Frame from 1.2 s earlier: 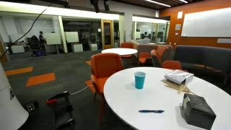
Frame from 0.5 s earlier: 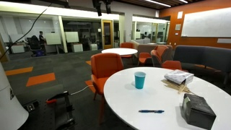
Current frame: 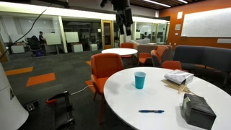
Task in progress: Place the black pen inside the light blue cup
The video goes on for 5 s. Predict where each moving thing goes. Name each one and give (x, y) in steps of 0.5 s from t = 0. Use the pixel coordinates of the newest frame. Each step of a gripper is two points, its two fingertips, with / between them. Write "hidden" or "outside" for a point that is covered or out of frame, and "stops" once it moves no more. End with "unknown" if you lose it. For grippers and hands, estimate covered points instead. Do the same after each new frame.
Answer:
dark pen: (152, 111) (152, 111) (152, 111) (152, 111) (152, 111) (151, 111) (153, 105) (158, 86) (157, 68) (148, 65) (141, 69)
gripper: (129, 35)/(123, 34) (148, 67)/(141, 61) (158, 89)/(151, 80) (164, 105)/(157, 94) (162, 113)/(155, 103) (161, 114)/(157, 107) (159, 110)/(159, 109) (168, 84)/(168, 84) (166, 61)/(166, 61) (153, 57)/(153, 57) (146, 64)/(146, 64)

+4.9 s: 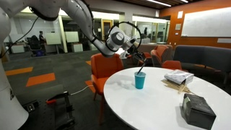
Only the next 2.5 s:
dark pen: (141, 68) (141, 73) (139, 79) stops
gripper: (147, 62)/(146, 62) (147, 64)/(147, 64) (148, 64)/(145, 64) (156, 57)/(150, 56) (159, 54)/(152, 52) (148, 56)/(141, 53)

